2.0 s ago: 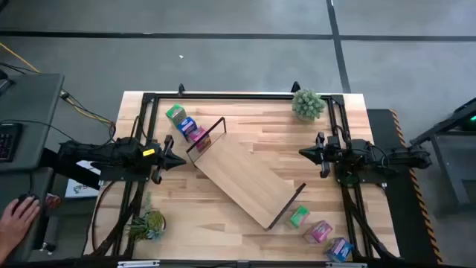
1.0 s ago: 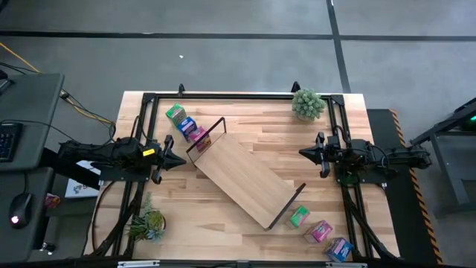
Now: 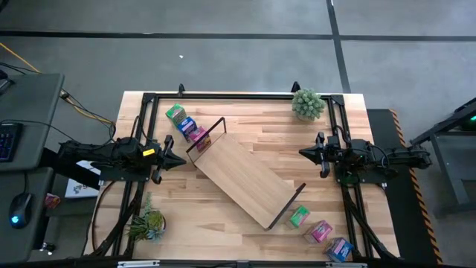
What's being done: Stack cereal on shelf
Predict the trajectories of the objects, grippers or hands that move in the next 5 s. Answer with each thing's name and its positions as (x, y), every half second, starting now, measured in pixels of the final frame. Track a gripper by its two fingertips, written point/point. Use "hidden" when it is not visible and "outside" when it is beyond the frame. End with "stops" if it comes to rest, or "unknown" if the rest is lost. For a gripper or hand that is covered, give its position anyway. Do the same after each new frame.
robot's right gripper: (299, 152)/(299, 152) (299, 152)/(299, 152) (299, 152)/(299, 152) (299, 152)/(299, 152) (299, 152)/(299, 152) (300, 149)/(300, 149) (338, 110)/(338, 110) (323, 147)/(318, 141) (332, 204)/(331, 197) (332, 247)/(332, 232) (327, 239)/(321, 224)

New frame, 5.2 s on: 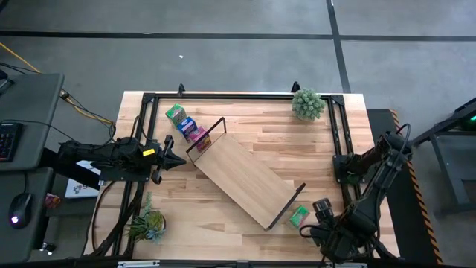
pink cereal box: hidden hidden hidden hidden hidden (319, 220) (281, 189) (271, 181) (276, 183) (281, 186) (283, 186)
robot's right gripper: (328, 238)/(321, 224) (326, 239)/(319, 225) (326, 240)/(318, 227) (324, 240)/(316, 227) (326, 233)/(322, 226) (327, 219)/(325, 211) (282, 181)/(286, 175) (269, 177)/(274, 172) (274, 181)/(279, 177) (284, 183)/(289, 179) (278, 186)/(283, 182)

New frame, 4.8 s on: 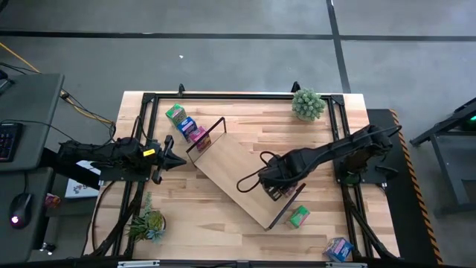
robot's left gripper: (186, 163)/(186, 163) (186, 163)/(186, 163) (186, 163)/(186, 163) (186, 163)/(186, 163) (186, 163)/(186, 163) (186, 163)/(186, 163) (187, 157)/(187, 158) (185, 152)/(185, 152) (169, 120)/(168, 121) (173, 113)/(180, 117) (180, 116)/(189, 118)
robot's right gripper: (282, 186)/(287, 182) (278, 186)/(283, 182) (278, 186)/(283, 182) (276, 189)/(286, 180) (270, 184)/(279, 172) (278, 180)/(283, 163) (306, 174)/(312, 162) (294, 167)/(296, 156) (290, 153)/(293, 144) (285, 146)/(289, 137) (282, 148)/(286, 136)

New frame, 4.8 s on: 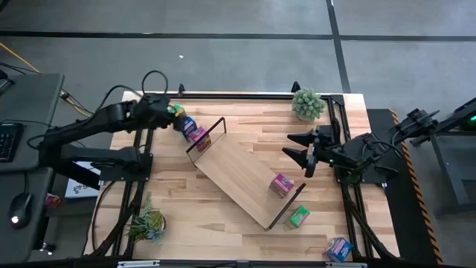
robot's left gripper: (178, 115)/(187, 117) (183, 118)/(192, 121) (181, 119)/(189, 124) (182, 120)/(190, 126) (182, 120)/(190, 126) (183, 121)/(190, 127) (183, 120)/(190, 127) (181, 120)/(188, 127) (179, 119)/(189, 129) stops

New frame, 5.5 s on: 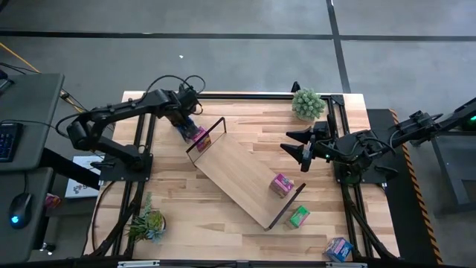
blue cereal box: (187, 129) (193, 104) (213, 143) hidden hidden hidden hidden hidden hidden (230, 185) (230, 185)
robot's left gripper: (183, 124)/(187, 128) (176, 87)/(181, 91) (213, 145)/(212, 152) (230, 178)/(225, 184) (237, 182)/(232, 187) (235, 182)/(230, 187) (233, 183)/(228, 187) (234, 182)/(226, 190) (235, 180)/(226, 190) (236, 159)/(228, 170) (204, 97)/(209, 109)

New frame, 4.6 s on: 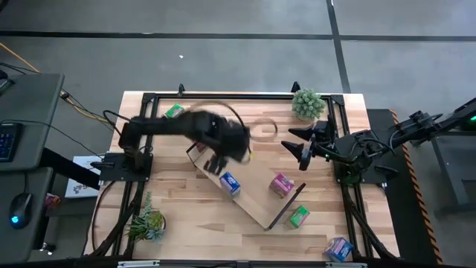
green cereal box: (176, 116) (176, 116) (176, 116) (176, 116) (176, 116) (176, 116) (176, 116) (176, 117) (176, 117) (176, 111) (192, 93)
robot's left gripper: (233, 146)/(228, 158) (194, 92)/(201, 103) (166, 111)/(175, 117) (167, 108)/(176, 114) (168, 107)/(176, 115) (167, 106)/(178, 116) (169, 107)/(180, 116) (171, 112)/(180, 121) (171, 113)/(181, 122) (171, 113)/(176, 116) (179, 81)/(184, 87)

